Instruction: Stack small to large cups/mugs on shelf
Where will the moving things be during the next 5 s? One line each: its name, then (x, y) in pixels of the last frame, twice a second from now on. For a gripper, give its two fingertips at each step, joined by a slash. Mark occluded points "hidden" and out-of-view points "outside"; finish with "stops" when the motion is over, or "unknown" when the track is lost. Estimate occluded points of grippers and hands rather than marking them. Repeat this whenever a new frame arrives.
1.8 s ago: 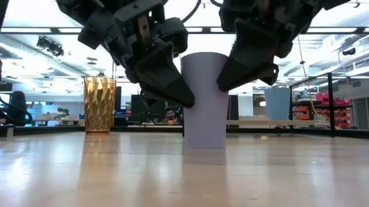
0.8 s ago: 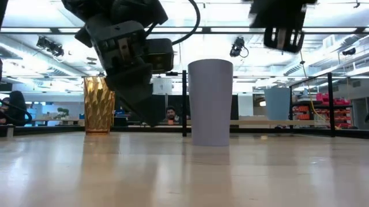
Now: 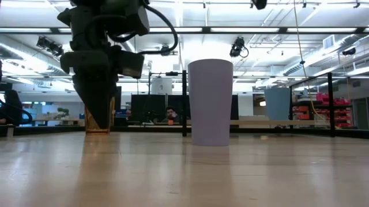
lavender plastic cup: (210, 102) (210, 102) (210, 102) (210, 102) (210, 102) (211, 101) (213, 101) (219, 91) (228, 68) (226, 54) (237, 74)
robot's left gripper: (104, 129)/(103, 128) (106, 129)/(105, 129) (100, 130)/(100, 130) (93, 135)/(92, 135) (96, 135)/(96, 135) (97, 135)/(97, 135) (98, 135)/(98, 135) (101, 134)/(100, 134) (107, 133)/(107, 133) (121, 130)/(121, 130) (138, 124)/(137, 124)
robot's right gripper: outside (209, 3)/(211, 10) (214, 33)/(219, 40) (223, 59)/(228, 64) (221, 63)/(226, 68) (220, 80)/(225, 84) (221, 81)/(224, 83) (223, 82)/(223, 82) (233, 48)/(233, 48) (231, 44)/(231, 44) (241, 62)/(241, 62)

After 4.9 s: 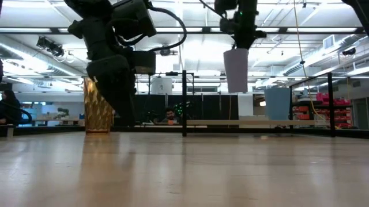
lavender plastic cup: (236, 70) (241, 89) (241, 98) stops
robot's left gripper: (133, 126)/(133, 126) (142, 122)/(142, 122) (143, 122)/(143, 122) (143, 122)/(143, 122) (143, 122)/(143, 122) (143, 122)/(143, 122) (143, 122)/(143, 122) (143, 122)/(143, 122) (150, 118)/(150, 118) (152, 117)/(152, 117) (142, 77)/(142, 77)
robot's right gripper: (241, 59)/(241, 59) (244, 77)/(244, 77) (243, 88)/(243, 88) (245, 89)/(246, 89) (247, 89)/(248, 89) (246, 88)/(249, 88) (247, 83)/(250, 83) (248, 58)/(251, 59) (244, 16)/(246, 19) (258, 24)/(259, 26) (281, 93)/(283, 93)

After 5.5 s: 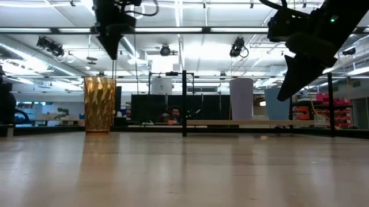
amber faceted tumbler: (99, 104) (99, 104) (98, 104) (98, 105) (103, 101) (116, 82) (130, 63) (161, 44) (188, 57) (194, 73) (194, 88)
robot's left gripper: (115, 59)/(116, 60) (103, 68)/(105, 67) (93, 85)/(95, 85) (94, 90)/(96, 89) (96, 89)/(96, 89) (105, 73)/(105, 73) (121, 54)/(121, 54) (152, 31)/(152, 30) (183, 42)/(183, 42) (190, 64)/(190, 64) (190, 77)/(191, 77)
robot's right gripper: (282, 100)/(284, 100) (280, 99)/(282, 99) (280, 99)/(282, 99) (280, 99)/(281, 99) (279, 99)/(281, 98) (280, 99)/(281, 98) (280, 99)/(281, 98) (283, 97)/(284, 96) (286, 90)/(287, 90) (289, 93)/(289, 93) (288, 93)/(289, 93)

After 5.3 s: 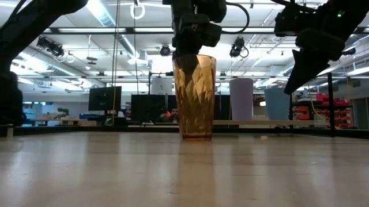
robot's left gripper: (191, 78)/(192, 78) (191, 79)/(192, 77) (187, 75)/(189, 72) (177, 58)/(179, 55) (168, 67)/(171, 65) (163, 70)/(166, 69) (139, 80)/(141, 79) (117, 87)/(119, 86) (104, 106)/(106, 106) (121, 102)/(122, 101) (127, 100)/(128, 98)
robot's right gripper: (288, 93)/(289, 93) (288, 93)/(289, 93) (288, 93)/(289, 93) (288, 93)/(289, 93) (293, 92)/(294, 92) (301, 89)/(301, 90) (303, 85)/(303, 86) (281, 80)/(283, 81) (227, 41)/(230, 45) (217, 32)/(219, 39) (207, 53)/(212, 61)

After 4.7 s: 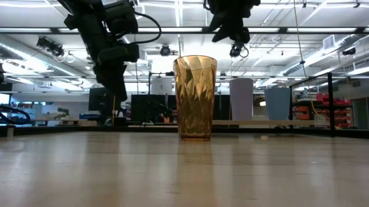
amber faceted tumbler: (195, 97) (195, 97) (190, 96) (188, 96) (188, 96) (188, 96) (191, 96) (196, 96) (201, 96) (203, 96) (206, 94)
robot's left gripper: (124, 101)/(125, 100) (129, 99)/(131, 97) (131, 98)/(132, 97) (134, 96)/(135, 95) (144, 83)/(144, 80) (155, 83)/(155, 80) (167, 83)/(167, 80) (173, 75)/(174, 73) (178, 79)/(178, 77) (177, 84)/(178, 82) (177, 84)/(177, 82)
robot's right gripper: (211, 32)/(214, 41) (208, 57)/(212, 64) (211, 72)/(215, 78) (209, 66)/(213, 72) (204, 58)/(208, 66) (205, 59)/(208, 67) (208, 63)/(211, 71) (209, 65)/(212, 72) (211, 69)/(214, 74) (215, 71)/(217, 75) (215, 73)/(217, 75)

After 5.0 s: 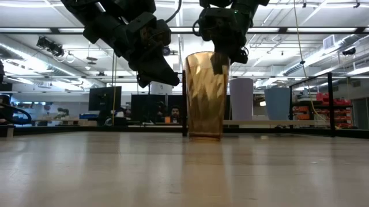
amber faceted tumbler: (206, 94) (208, 94) (214, 64) (211, 66) (209, 82) (209, 91) (209, 93) stops
robot's left gripper: (177, 84)/(177, 82) (171, 91)/(172, 90) (164, 100)/(164, 100) stops
robot's right gripper: (215, 73)/(217, 75) (215, 74)/(215, 74) (219, 48)/(219, 48) (222, 52)/(222, 52) (213, 67)/(213, 67) (213, 73)/(213, 73) (211, 78)/(211, 78) (211, 78)/(211, 78) (209, 79)/(210, 80) stops

